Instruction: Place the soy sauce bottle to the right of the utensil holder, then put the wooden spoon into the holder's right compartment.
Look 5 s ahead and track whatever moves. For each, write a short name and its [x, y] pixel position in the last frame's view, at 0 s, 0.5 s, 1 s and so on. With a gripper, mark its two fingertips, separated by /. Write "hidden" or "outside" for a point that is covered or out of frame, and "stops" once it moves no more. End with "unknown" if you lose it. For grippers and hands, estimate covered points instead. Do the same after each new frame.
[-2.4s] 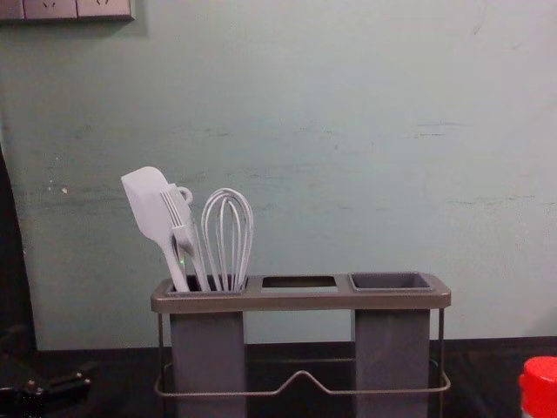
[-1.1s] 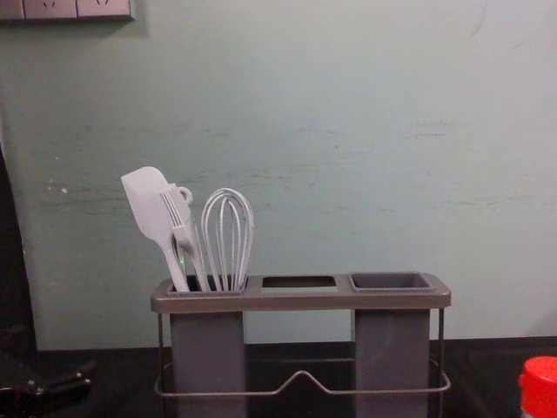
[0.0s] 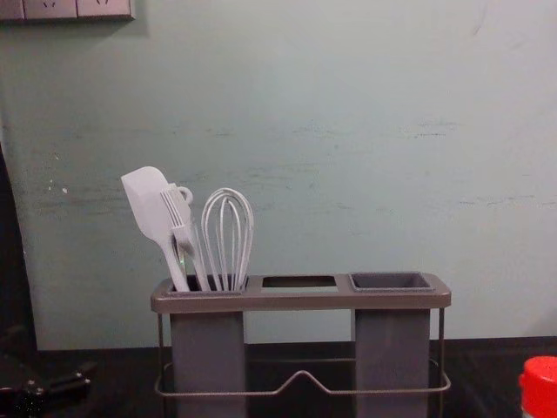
soy sauce bottle with red cap: [541, 409] [541, 409] [541, 409] [541, 409] [541, 409] [541, 409] [541, 409] [541, 408] [547, 396] [553, 385] hidden
robot's right gripper: [541, 375]/outside outside outside outside outside outside outside [483, 411]/[543, 370] [510, 384]/[543, 363] [535, 329]/outside outside

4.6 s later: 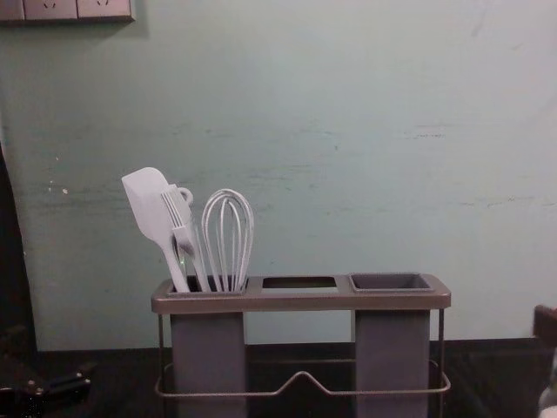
soy sauce bottle with red cap: [554, 383] hidden [533, 341] [507, 343] [487, 346] [486, 350] [484, 353] stops
robot's right gripper: [538, 324]/outside outside [526, 267]/[550, 259] [467, 269]/[490, 262] [464, 273]/[487, 266] [464, 282]/[486, 276] [464, 282]/[500, 270] [470, 243]/[534, 221] [433, 292]/[509, 261] outside/[419, 383] outside

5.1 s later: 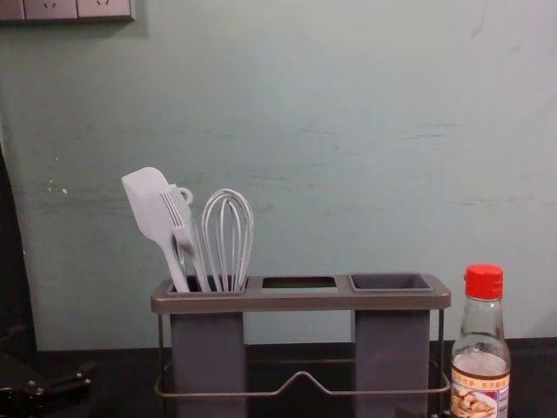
robot's right gripper: outside/[398, 416] outside outside outside outside outside outside outside outside outside [358, 400]/[425, 358]

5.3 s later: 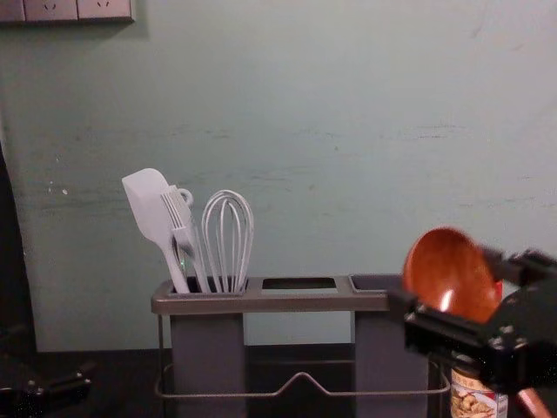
wooden spoon: [493, 347] [509, 340] [506, 310] [473, 244] [406, 138] [391, 121] [386, 135] [383, 174] [381, 229] [380, 275] [380, 282]
robot's right gripper: [390, 310]/[464, 269] [427, 288]/[509, 248] [427, 286]/[508, 246] [381, 174]/[459, 141] [334, 68]/[401, 47] [327, 50]/[391, 35] [334, 48]/[394, 40] [333, 95]/[391, 88] [329, 156]/[386, 146] [333, 198]/[389, 187] [334, 202]/[390, 191]

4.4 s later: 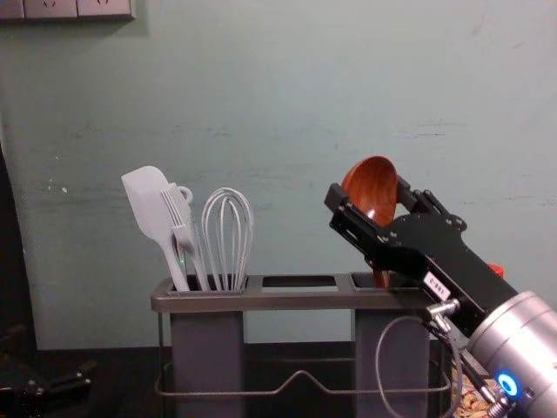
wooden spoon: [380, 273] [380, 281] [377, 290] [374, 296] stops
robot's right gripper: [332, 193]/[388, 183] [334, 203]/[390, 192] [322, 176]/[391, 159] [314, 85]/[392, 64] [388, 15]/outside [511, 80]/outside outside outside [539, 319]/outside [545, 319]/outside [543, 322]/outside

